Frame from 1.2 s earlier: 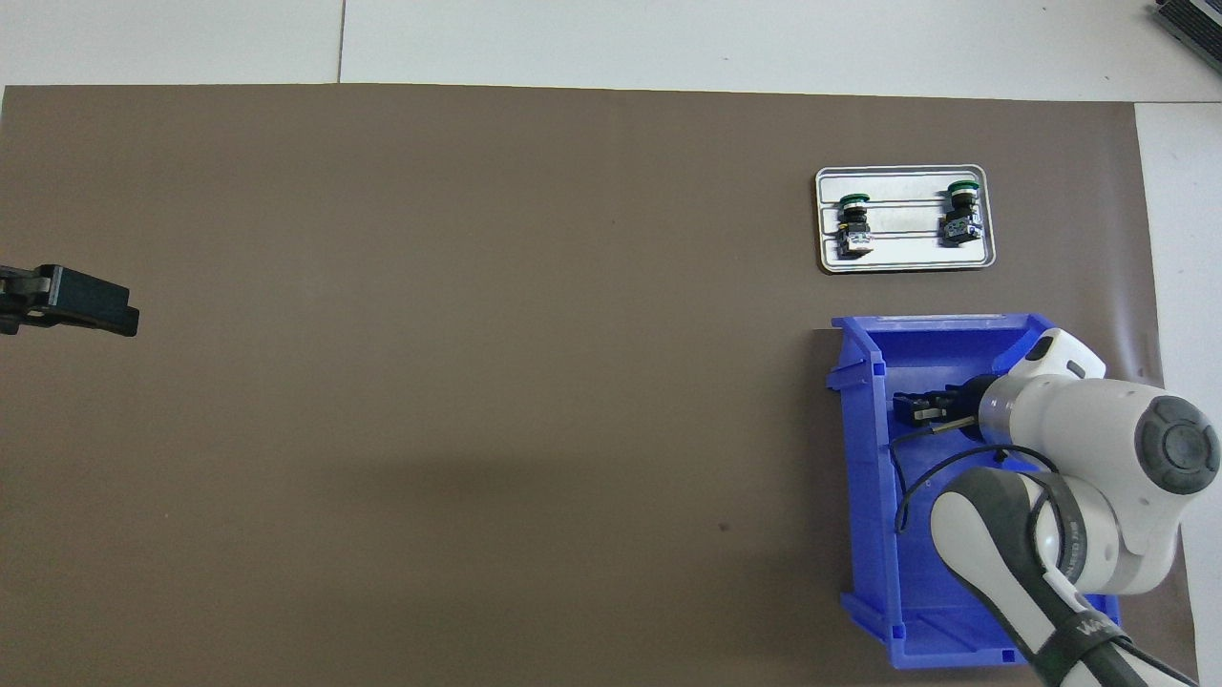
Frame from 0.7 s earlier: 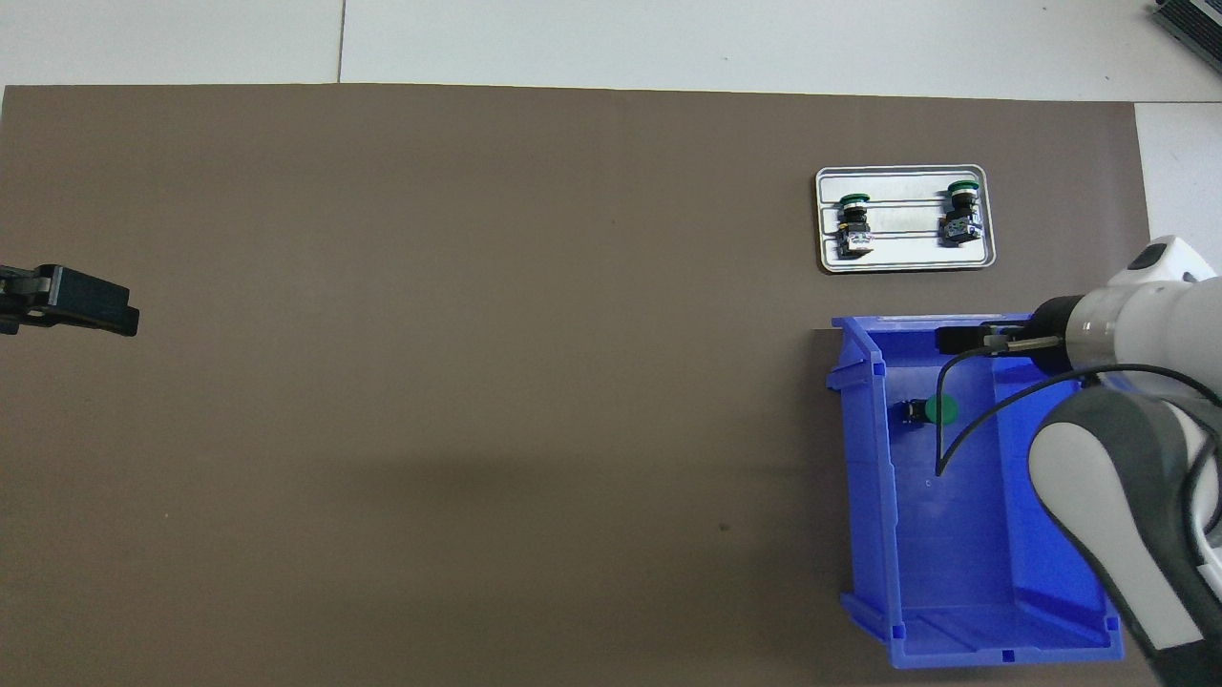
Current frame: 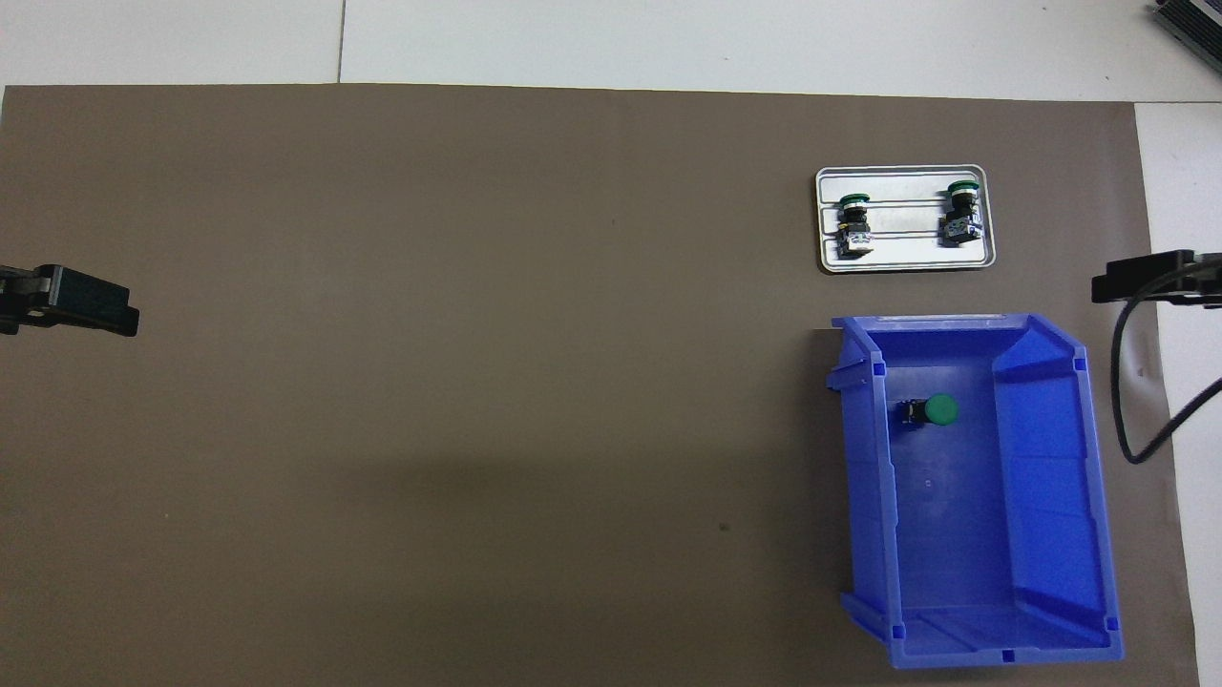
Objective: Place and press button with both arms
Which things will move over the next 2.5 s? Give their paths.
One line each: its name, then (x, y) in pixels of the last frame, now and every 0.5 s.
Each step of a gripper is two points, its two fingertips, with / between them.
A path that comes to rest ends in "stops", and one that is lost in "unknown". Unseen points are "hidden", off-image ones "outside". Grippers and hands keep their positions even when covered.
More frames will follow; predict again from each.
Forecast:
robot's right gripper: (1206, 295)/(1101, 289) outside/(1141, 308) outside/(1125, 321) (1212, 334)/(1100, 331) (1193, 334)/(1081, 333) (1195, 336)/(1084, 334)

